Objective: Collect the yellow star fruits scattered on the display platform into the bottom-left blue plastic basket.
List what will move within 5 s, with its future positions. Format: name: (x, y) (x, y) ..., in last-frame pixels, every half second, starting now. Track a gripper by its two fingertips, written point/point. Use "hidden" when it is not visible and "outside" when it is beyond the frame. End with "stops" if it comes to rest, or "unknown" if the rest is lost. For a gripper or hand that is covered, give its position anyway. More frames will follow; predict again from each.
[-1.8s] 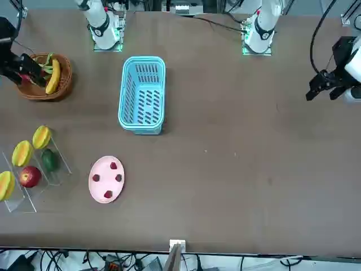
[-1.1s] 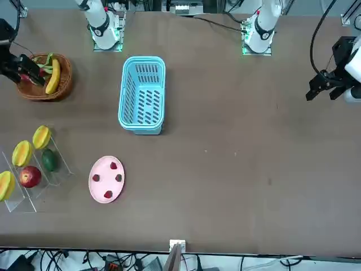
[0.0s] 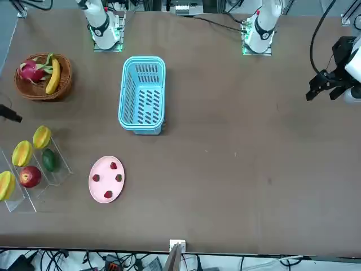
yellow star fruit: (5, 186) (5, 186) (5, 186) (5, 186) (5, 186) (5, 186) (5, 186) (5, 186) (5, 186) (5, 186) (19, 165)
left gripper: (14, 115)/(21, 120) (17, 137)/(22, 142) (9, 156)/(14, 161) (4, 168)/(9, 173) (4, 175)/(8, 180) (3, 178)/(7, 182) (5, 181)/(9, 186) (4, 182)/(8, 186) (3, 183)/(7, 186) (5, 184)/(6, 186) (18, 164)/(20, 166)

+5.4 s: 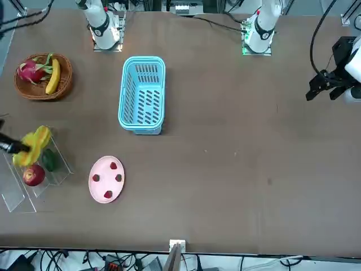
yellow star fruit: (30, 149) (86, 126) (123, 103) (140, 92) (149, 98) (151, 109) (152, 112) stops
left gripper: (29, 149)/(30, 151) (83, 126)/(85, 129) (124, 100)/(124, 103) (139, 86)/(138, 91) (139, 87)/(138, 93) (111, 97)/(113, 102) (77, 110)/(81, 115) (57, 122)/(61, 128) (37, 134)/(41, 140) (25, 143)/(30, 149) (23, 148)/(28, 153)

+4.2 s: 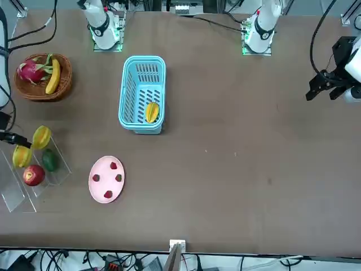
yellow star fruit: (22, 154) (22, 154) (22, 154) (23, 154) (23, 154) (24, 154) (25, 154) (25, 139) (59, 121) (94, 102) (109, 107)
left gripper: (26, 141)/(31, 146) (24, 145)/(29, 151) (22, 150)/(27, 156) (22, 153)/(26, 159) (23, 154)/(27, 160) (21, 154)/(25, 160) (22, 155)/(25, 160) (22, 143)/(25, 145) (57, 126)/(59, 129) (91, 109)/(92, 112) (106, 104)/(107, 107)

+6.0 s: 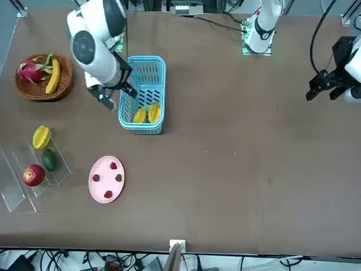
left gripper: (135, 93)/(135, 98) (95, 106)/(98, 110) (55, 116)/(59, 120) (34, 125)/(39, 129) (28, 133)/(33, 138) (28, 138)/(32, 143) (32, 136)/(36, 140) (34, 132)/(38, 134) (33, 132)/(38, 134) (34, 133)/(38, 135) (37, 135)/(41, 138)

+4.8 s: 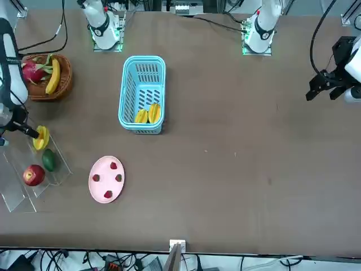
yellow star fruit: (41, 138) (41, 137) (40, 136) (40, 132) (40, 117) (66, 97) (98, 88) (130, 84) (142, 100) (151, 94) (151, 94)
left gripper: (35, 134)/(39, 136) (39, 136)/(43, 139) (38, 136)/(41, 138) (38, 132)/(40, 134) (38, 118)/(40, 120) (63, 98)/(65, 100) (98, 87)/(99, 89) (133, 78)/(133, 81) (128, 86)/(128, 91) (100, 99)/(102, 105) (53, 87)/(58, 97)

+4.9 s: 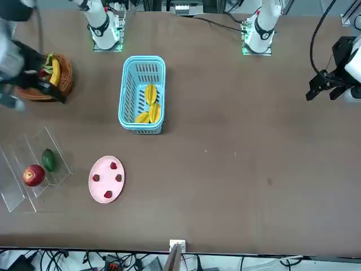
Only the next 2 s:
left gripper: (59, 93)/(64, 102) (34, 68)/(40, 82) (49, 69)/(50, 84) (46, 75)/(50, 89) (44, 76)/(48, 89)

